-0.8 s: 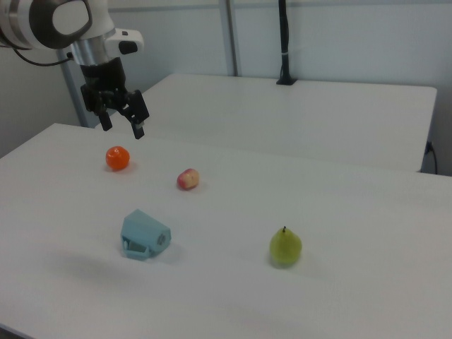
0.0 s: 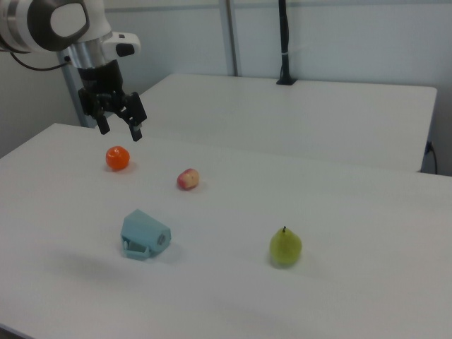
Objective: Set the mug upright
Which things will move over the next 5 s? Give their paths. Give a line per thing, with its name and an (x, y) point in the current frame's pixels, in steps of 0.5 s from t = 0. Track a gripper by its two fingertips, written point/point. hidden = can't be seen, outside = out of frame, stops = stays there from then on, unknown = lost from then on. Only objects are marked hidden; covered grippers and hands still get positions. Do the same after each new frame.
light blue mug: (145, 234) (145, 234) (145, 234) (145, 234) (141, 225) (135, 213) (130, 202) (125, 200) (123, 201) (122, 203) (121, 205)
robot gripper: (105, 133)/(138, 140) (105, 164)/(132, 162) (105, 196)/(127, 184) (122, 216)/(142, 203) (129, 212)/(145, 203) (134, 203)/(145, 199) (138, 194)/(144, 194) (135, 194)/(140, 194) (130, 194)/(141, 195) (126, 194)/(142, 195) (121, 190)/(144, 191)

